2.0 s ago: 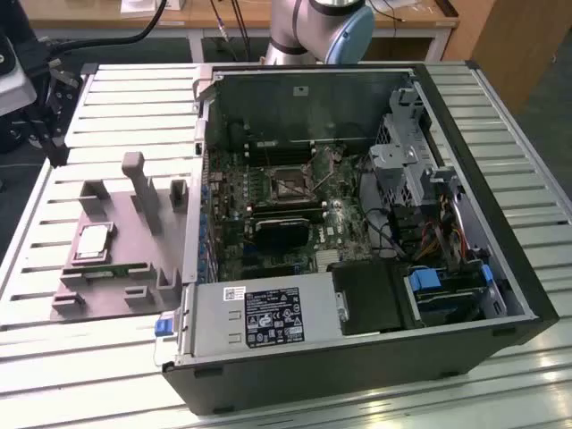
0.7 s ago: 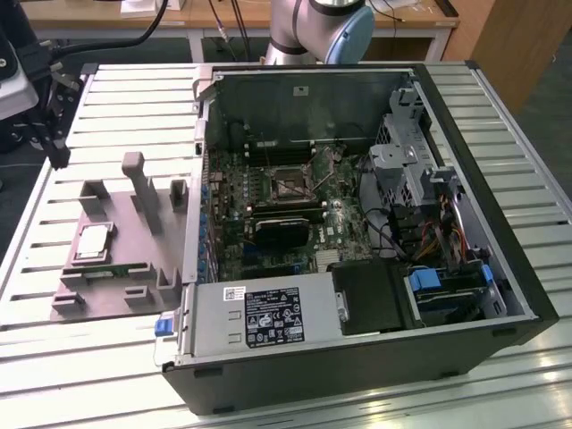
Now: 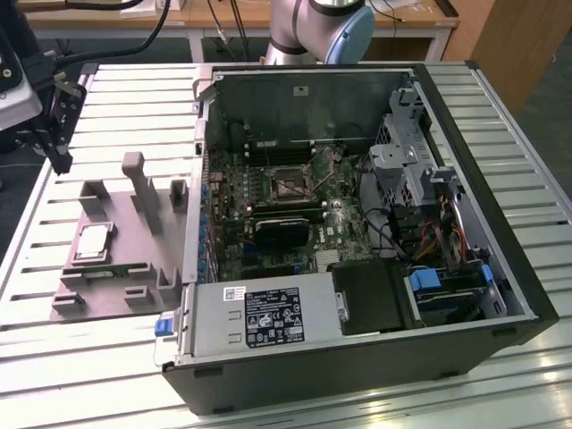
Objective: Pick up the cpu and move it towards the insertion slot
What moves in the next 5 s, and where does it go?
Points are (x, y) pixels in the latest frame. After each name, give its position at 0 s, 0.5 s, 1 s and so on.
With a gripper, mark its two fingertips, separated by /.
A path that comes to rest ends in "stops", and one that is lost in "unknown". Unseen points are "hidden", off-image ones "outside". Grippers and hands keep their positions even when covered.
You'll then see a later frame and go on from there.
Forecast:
black two-finger gripper: (60, 173)/(66, 172) (61, 179)/(67, 177) (62, 184)/(68, 182) (62, 189)/(68, 187) (63, 194)/(69, 192) (65, 198)/(71, 197) (67, 203)/(73, 201) (69, 207)/(75, 206) (70, 210)/(76, 208) (72, 212)/(78, 210) (73, 214)/(80, 213)

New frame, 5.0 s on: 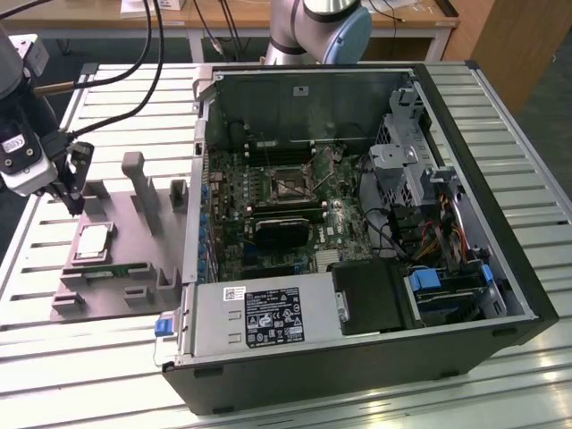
black two-finger gripper: (73, 214)/(80, 213) (75, 218)/(81, 217) (76, 221)/(82, 220) (78, 224)/(84, 223) (79, 228)/(85, 227) (81, 232)/(87, 231) (82, 236)/(89, 235) (84, 239)/(90, 239) (85, 242)/(90, 241) stops

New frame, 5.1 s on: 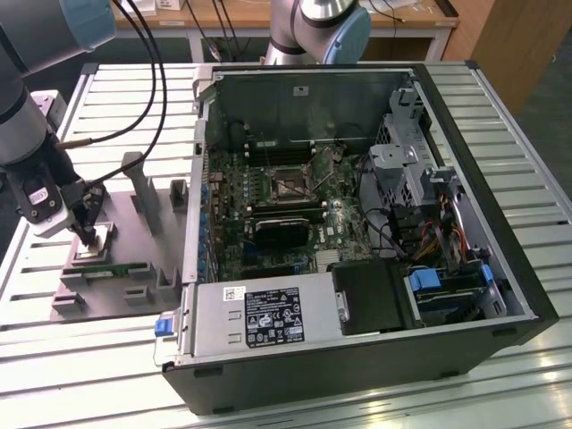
black two-finger gripper: (86, 244)/(92, 243) (83, 245)/(95, 243) (81, 245)/(99, 242) (78, 246)/(102, 243) stops

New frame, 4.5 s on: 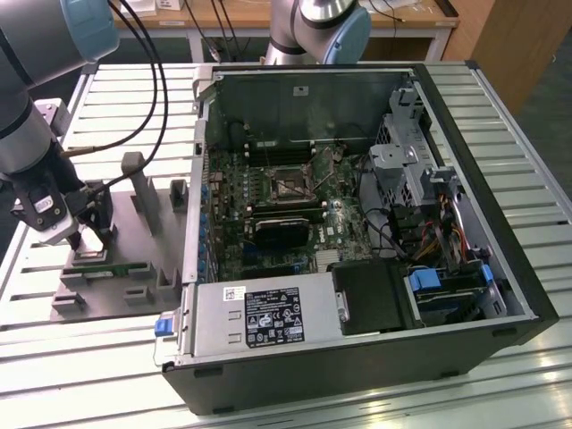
silver square CPU: (93, 240) (92, 238) (90, 236) (87, 233) (85, 229) (82, 225) (78, 219) (74, 213) (70, 207) (66, 201) (62, 194)
black two-finger gripper: (77, 248)/(106, 245) (76, 246)/(105, 244) (75, 244)/(104, 242) (72, 241)/(102, 238) (70, 238)/(100, 234) (67, 234)/(97, 231) (63, 228)/(94, 225) (59, 223)/(90, 219) (55, 217)/(87, 214) (50, 211)/(83, 206) (46, 204)/(80, 199)

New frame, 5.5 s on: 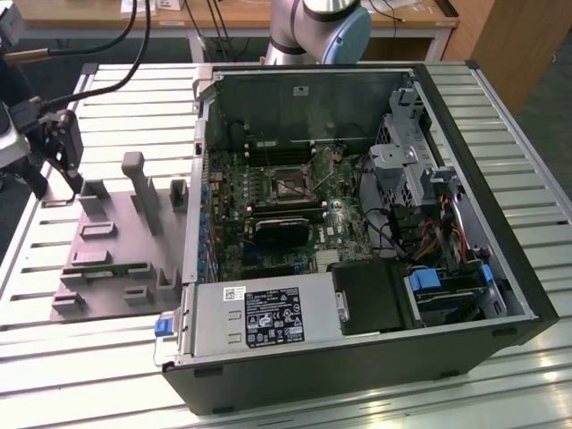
silver square CPU: (58, 188) (53, 179) (47, 170) (42, 161) (37, 153) (32, 147) (28, 140) (24, 134) (20, 128) (31, 127) (42, 126)
black two-finger gripper: (41, 198)/(76, 192) (35, 188)/(71, 183) (29, 179)/(66, 174) (23, 170)/(61, 165) (18, 162)/(57, 156) (13, 155)/(53, 150) (9, 149)/(49, 143) (4, 142)/(46, 137) (0, 136)/(42, 131) (11, 135)/(53, 130) (22, 135)/(64, 129)

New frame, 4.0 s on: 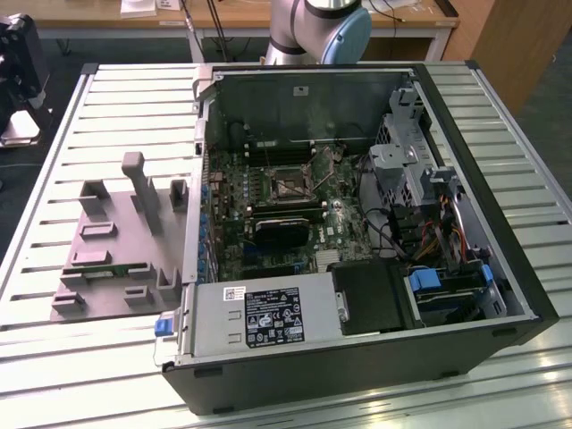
silver square CPU: (20, 128) (31, 127) (42, 126) (53, 125) (64, 124) (82, 123) (99, 123) (116, 122) (133, 121) (150, 120) (168, 119)
black two-finger gripper: (0, 136)/(42, 131) (11, 135)/(53, 130) (22, 135)/(64, 129) (33, 134)/(75, 128) (44, 133)/(86, 128) (62, 132)/(103, 128) (79, 132)/(119, 127) (97, 131)/(136, 126) (114, 130)/(154, 126) (132, 130)/(171, 125) (150, 129)/(188, 124)

